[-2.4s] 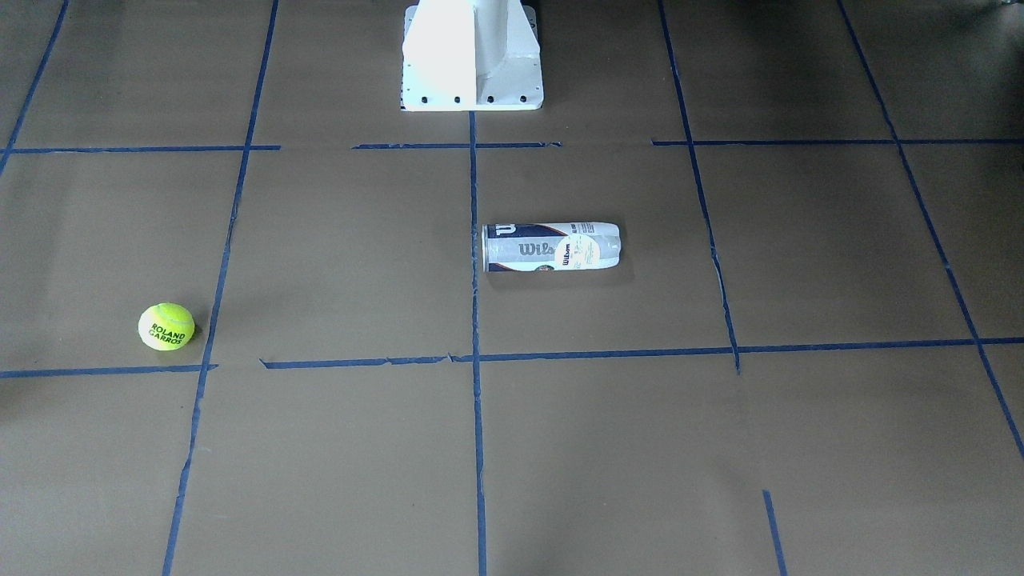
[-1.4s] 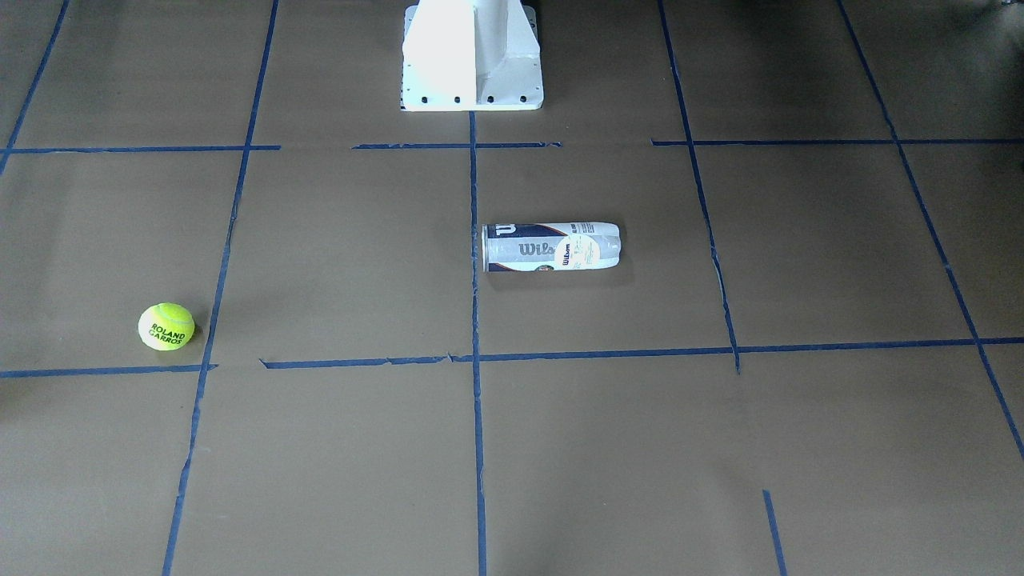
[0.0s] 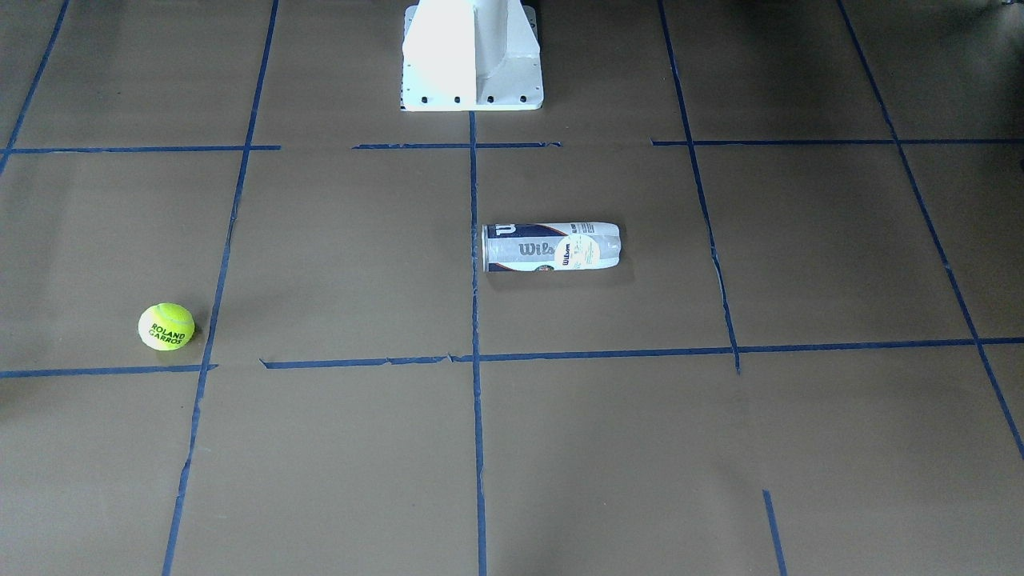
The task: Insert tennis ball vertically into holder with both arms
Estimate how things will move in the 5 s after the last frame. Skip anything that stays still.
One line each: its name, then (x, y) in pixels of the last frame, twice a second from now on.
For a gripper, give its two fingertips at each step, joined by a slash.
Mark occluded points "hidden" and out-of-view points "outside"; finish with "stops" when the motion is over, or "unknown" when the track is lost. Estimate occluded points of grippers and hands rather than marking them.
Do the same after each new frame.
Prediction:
robot's left gripper: outside outside/(1022, 169) outside/(1013, 172) (994, 224)/(935, 203) (892, 269)/(836, 230) (706, 269)/(666, 220) (580, 256)/(554, 206) (518, 261)/(505, 215) (500, 266)/(491, 221) (497, 259)/(492, 216) (504, 267)/(499, 225)

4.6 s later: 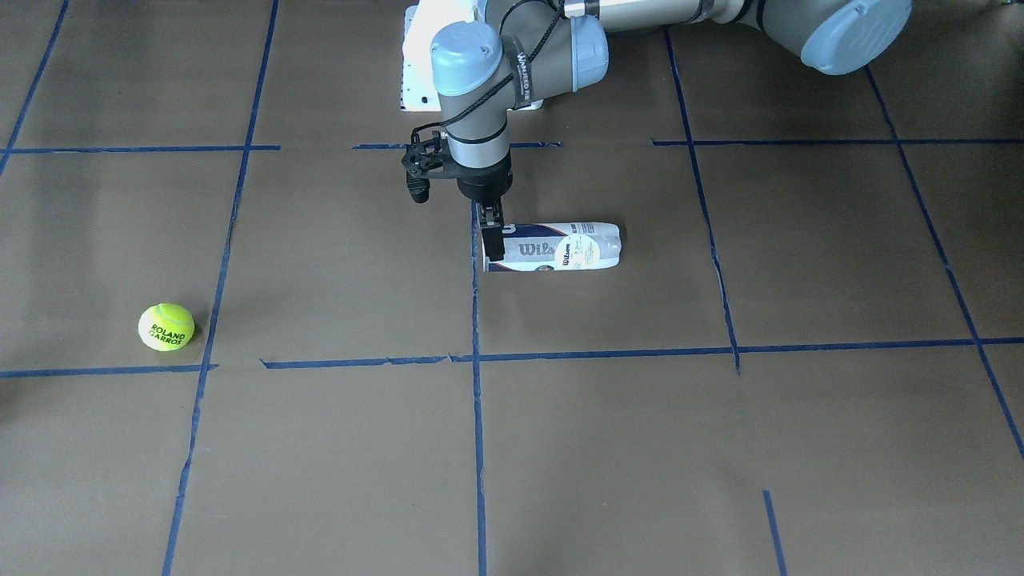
Wilson tennis ball can: (550, 246) (550, 246) (550, 246) (544, 246) (523, 246) (502, 245) (481, 241) (460, 224) (438, 207) (451, 208) (469, 211)
robot's left gripper: (498, 259)/(492, 216) (505, 268)/(500, 226) (508, 271)/(503, 229) (510, 275)/(505, 235) (510, 283)/(506, 247) (489, 275)/(486, 245) (439, 268)/(423, 238) (421, 244)/(391, 210) (427, 220)/(392, 188) (453, 221)/(416, 190) (475, 223)/(439, 192)
robot's right gripper: outside outside outside outside outside outside outside (47, 279)/outside (129, 294)/(59, 323) (156, 317)/(85, 342) (173, 319)/(106, 343)

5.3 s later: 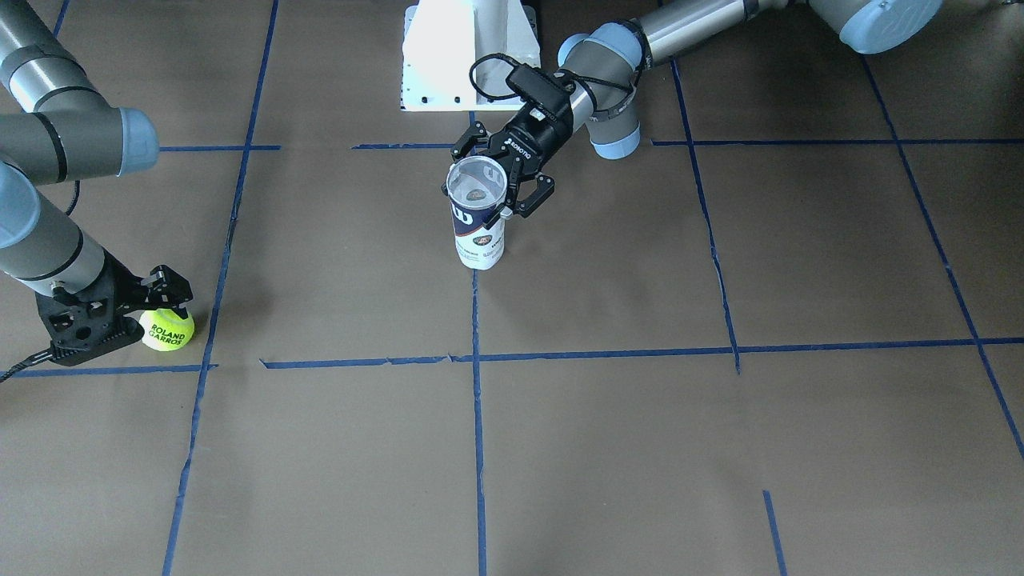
yellow tennis ball: (166, 326) (170, 326) (173, 326) (242, 271) (376, 169) (439, 152) (466, 160) (470, 182) (473, 204) (475, 214) (475, 214)
robot's right gripper: (184, 315)/(119, 340) (199, 316)/(137, 340) (198, 322)/(153, 339) (266, 272)/(220, 292) (410, 161)/(365, 183) (482, 139)/(438, 161) (499, 146)/(455, 167) (504, 141)/(445, 169) (461, 165)/(396, 192) (230, 273)/(158, 287) (46, 373)/outside

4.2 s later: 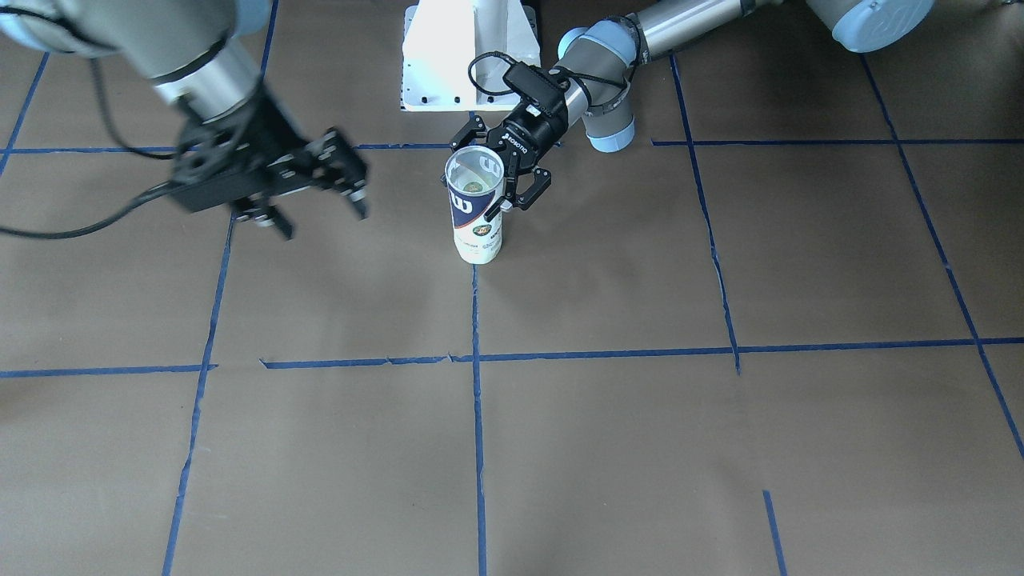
yellow tennis ball: hidden hidden hidden hidden hidden hidden hidden hidden (240, 226) (360, 183) (477, 145)
robot's right gripper: (364, 214)/(297, 234) (123, 327)/(44, 335) outside outside outside outside outside (18, 378)/outside (233, 243)/(185, 253) (461, 158)/(418, 166) (504, 142)/(461, 151)

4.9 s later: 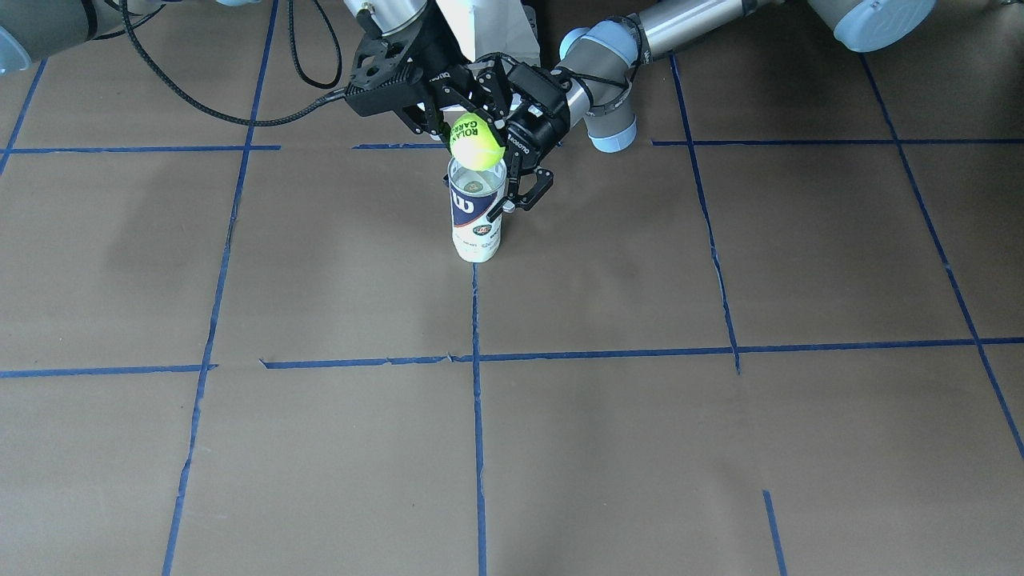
yellow tennis ball: (477, 141) (476, 164) (476, 188) (475, 205) stops
robot's left gripper: (486, 220)/(446, 187) (486, 220)/(446, 187) (485, 219)/(445, 186) (494, 209)/(448, 170) (559, 177)/(509, 136) (588, 129)/(532, 82) (637, 131)/(573, 89) (670, 185)/(600, 158) (755, 274)/(678, 256) (897, 334)/(815, 321) (908, 310)/(837, 308)
robot's right gripper: (504, 142)/(461, 151) (503, 143)/(460, 152) (509, 140)/(451, 152) (501, 149)/(441, 160) (483, 159)/(422, 170) (428, 181)/(366, 189) (315, 227)/(247, 235) (248, 266)/(176, 273) (175, 316)/(96, 322) (77, 336)/outside (47, 337)/outside

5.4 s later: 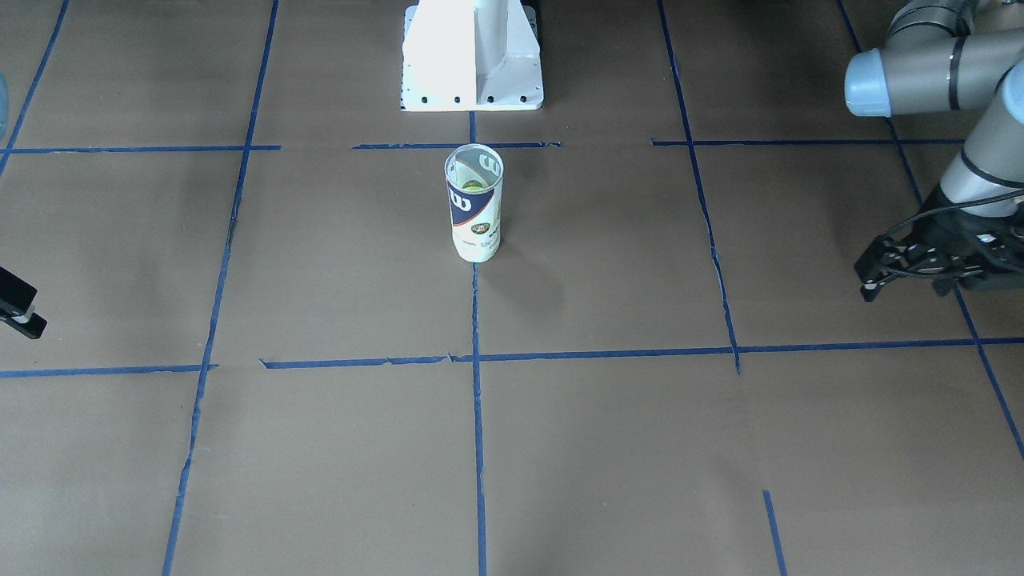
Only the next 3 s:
robot's left gripper: (938, 289)/(871, 295) (1017, 256)/(949, 263) outside/(1016, 238) outside outside outside outside
robot's right gripper: (39, 332)/outside outside outside outside outside outside outside

